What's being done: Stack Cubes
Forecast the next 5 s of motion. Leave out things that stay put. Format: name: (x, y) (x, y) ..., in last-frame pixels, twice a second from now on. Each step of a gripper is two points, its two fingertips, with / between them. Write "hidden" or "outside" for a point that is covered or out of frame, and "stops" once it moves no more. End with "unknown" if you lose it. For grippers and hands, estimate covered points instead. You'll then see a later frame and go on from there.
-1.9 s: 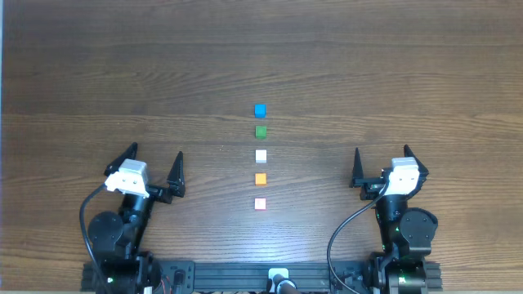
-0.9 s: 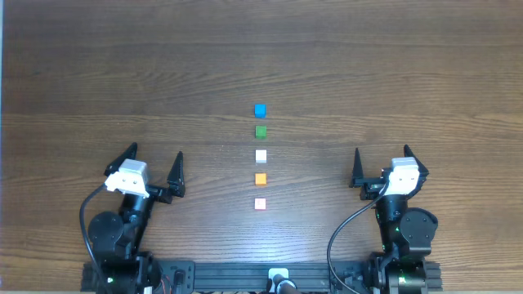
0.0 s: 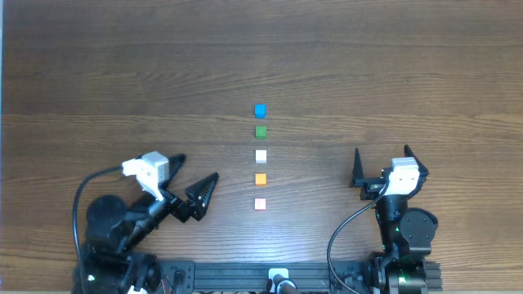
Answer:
robot's left gripper: (185, 156)/(216, 174) (233, 181)/(262, 191) (244, 210)/(280, 206) (245, 207)/(279, 201) (243, 210)/(276, 207) (245, 208)/(275, 208) (251, 207)/(271, 208) (258, 207)/(266, 207) (263, 195)/(271, 195) (257, 156)/(265, 155) (256, 160)/(264, 160)

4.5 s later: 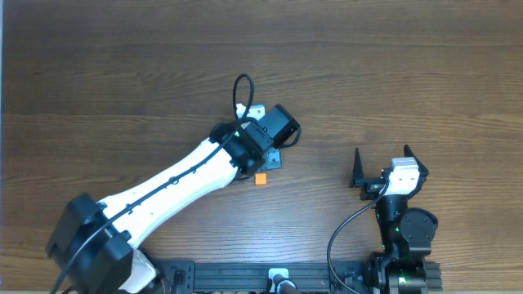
robot's left gripper: (257, 156)/(265, 155) (256, 160)/(264, 160) (259, 157)/(267, 156) (258, 159)/(266, 158) (258, 157)/(266, 156) (257, 156)/(265, 155) (258, 156)/(265, 156) (255, 156)/(268, 155) (247, 161)/(277, 160) (247, 183)/(276, 182) (249, 186)/(273, 184)

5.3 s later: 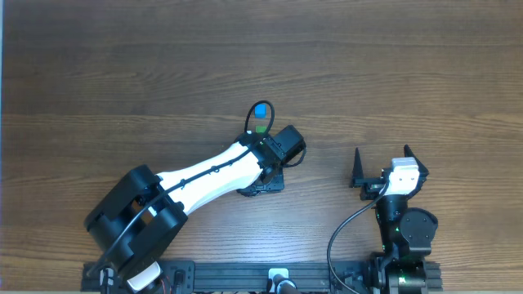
robot's left gripper: (253, 186)/(270, 185) (258, 186)/(265, 185) (259, 178)/(267, 178) (260, 147)/(268, 146) (257, 152)/(265, 151) (257, 153)/(265, 152) (257, 153)/(265, 153) (258, 155)/(266, 155) (256, 155)/(267, 155) (244, 156)/(281, 153) (227, 123)/(265, 111)

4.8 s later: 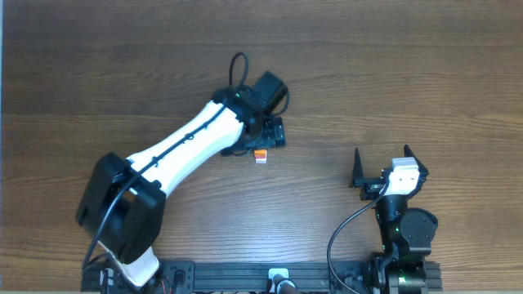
robot's left gripper: (238, 146)/(275, 140) (184, 88)/(223, 69) (93, 78)/(138, 65) (107, 126)/(154, 128) (124, 139)/(168, 144) (136, 147)/(177, 151) stops
robot's right gripper: (358, 149)/(403, 145) (358, 149)/(403, 145) (358, 149)/(403, 145) (358, 149)/(403, 145) (358, 149)/(403, 145) (358, 149)/(403, 145) (358, 149)/(403, 145) (362, 145)/(408, 142) (360, 144)/(405, 141) (363, 94)/(410, 92) (302, 73)/(342, 73)

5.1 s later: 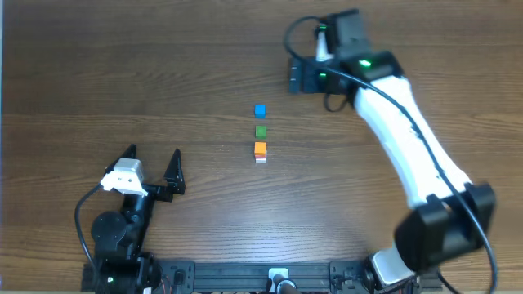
robot's right gripper: (288, 78)/(327, 78) (248, 105)/(286, 106) (246, 125)/(283, 125) (247, 126)/(281, 125) (248, 130)/(280, 128) (251, 132)/(277, 132) (256, 133)/(270, 132) (258, 132)/(266, 132) (259, 131)/(263, 131) (259, 117)/(264, 117) (260, 123)/(265, 123)

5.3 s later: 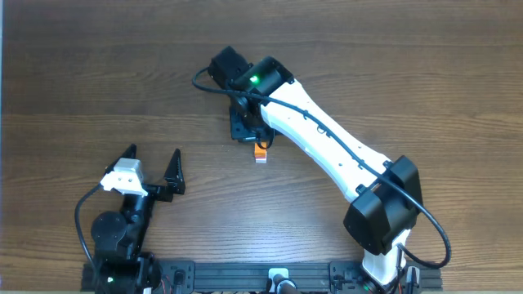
robot's right gripper: (254, 136)/(259, 135) (257, 143)/(262, 143) (259, 143)/(265, 143) (259, 144)/(265, 143) (260, 145)/(265, 145) (259, 144)/(265, 144) (259, 144)/(265, 144) (259, 145)/(264, 145) (242, 146)/(280, 146) (244, 119)/(285, 119) (243, 112)/(280, 108)

